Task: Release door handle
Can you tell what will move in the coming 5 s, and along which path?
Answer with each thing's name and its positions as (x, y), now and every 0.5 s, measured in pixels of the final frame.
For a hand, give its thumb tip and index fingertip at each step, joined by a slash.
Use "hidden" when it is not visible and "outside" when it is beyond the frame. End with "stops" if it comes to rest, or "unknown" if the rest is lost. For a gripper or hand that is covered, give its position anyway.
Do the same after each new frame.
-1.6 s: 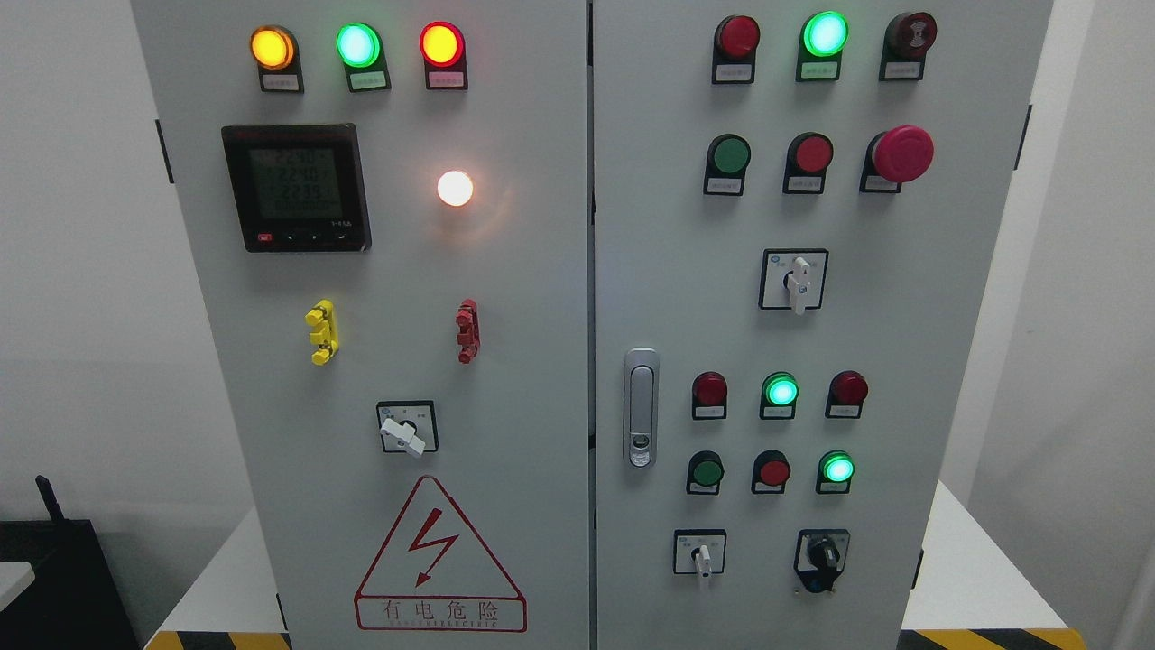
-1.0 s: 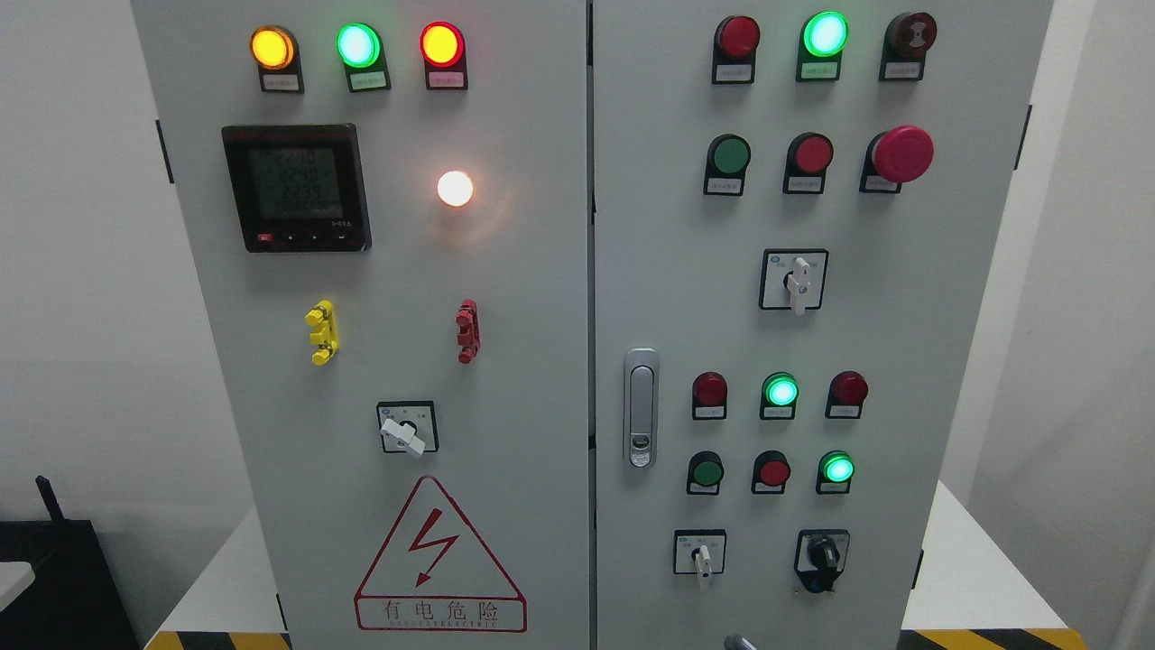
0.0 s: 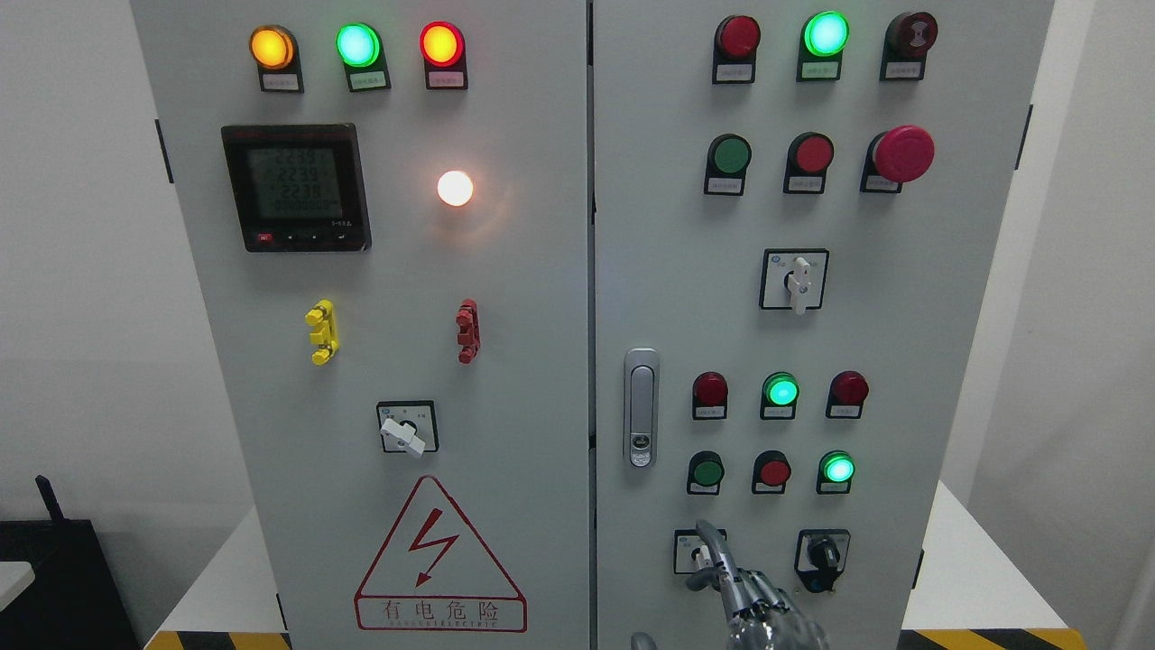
grey robot hand: (639, 637)/(702, 524) (624, 608)/(681, 498) (610, 579)/(659, 472) (600, 560)/(645, 456) (599, 557)/(644, 454) (600, 558)/(644, 455) (601, 563)/(646, 458) (601, 563)/(644, 457) (599, 559)/(645, 456) (601, 550)/(648, 454) (613, 527)/(660, 482)

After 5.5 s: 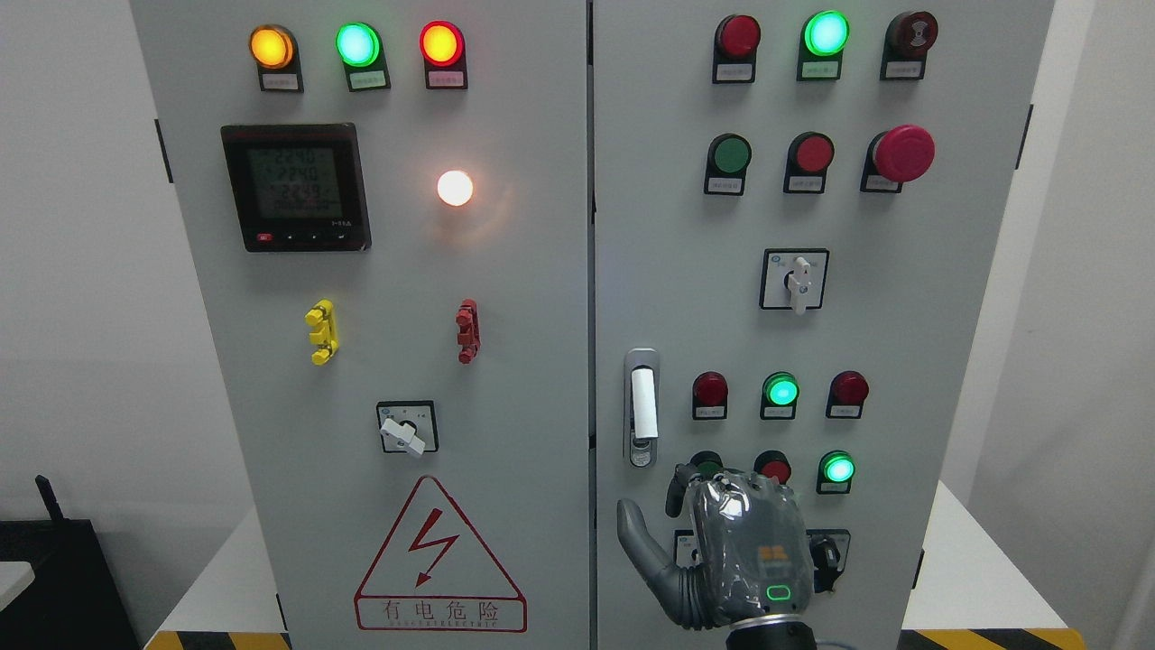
grey robot hand: (624, 504)/(671, 511) (625, 480)/(680, 506) (626, 458)/(687, 499) (623, 447)/(684, 489) (624, 443)/(686, 486) (625, 439)/(688, 484) (627, 436)/(689, 481) (629, 434)/(690, 480) (631, 433)/(693, 480) stops

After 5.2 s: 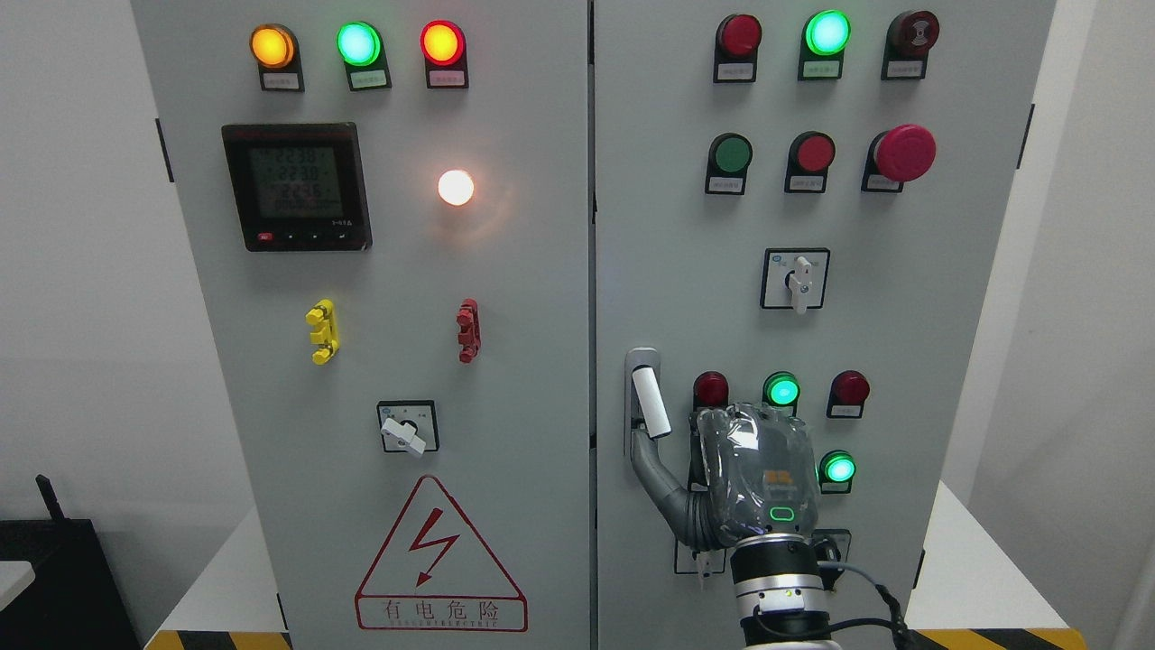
grey robot hand: (637, 430)/(702, 480) (645, 430)/(707, 478) (653, 430)/(712, 476) (659, 429)/(720, 474) (669, 427)/(727, 470) (678, 422)/(734, 464) (686, 419)/(740, 460) (688, 415)/(744, 455) (689, 413)/(745, 454) (689, 412)/(745, 456) (690, 422)/(746, 467)

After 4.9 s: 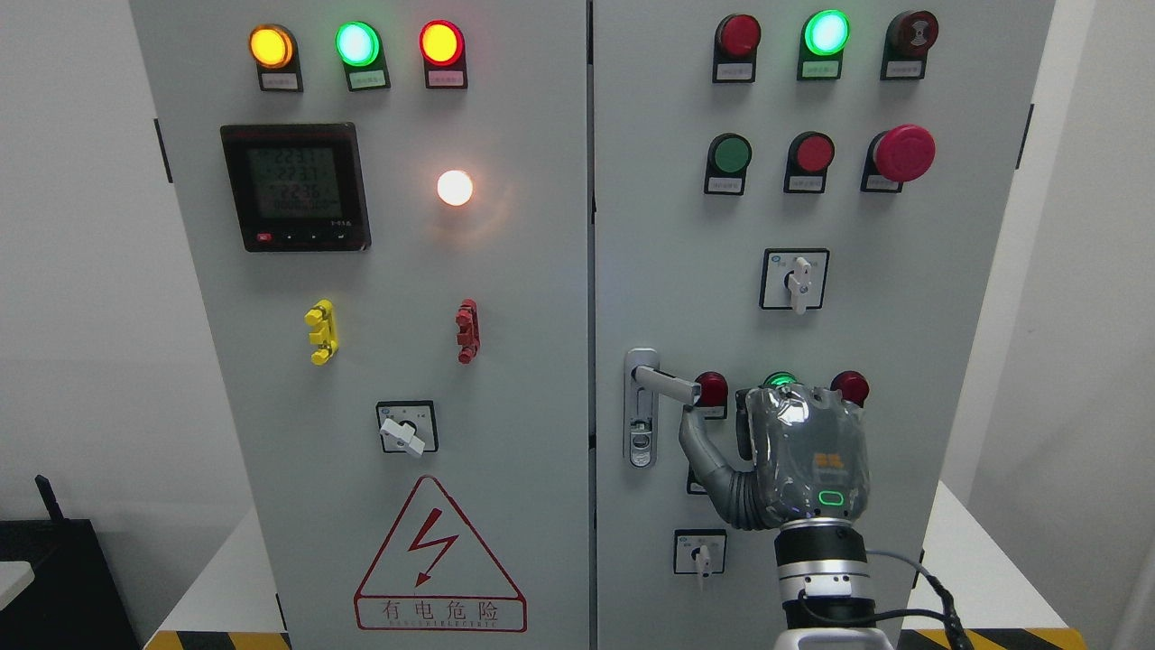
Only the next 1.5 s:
grey robot hand: (689, 412)/(745, 457) (700, 475)/(754, 511) (748, 541)/(781, 528) (787, 543)/(816, 478)

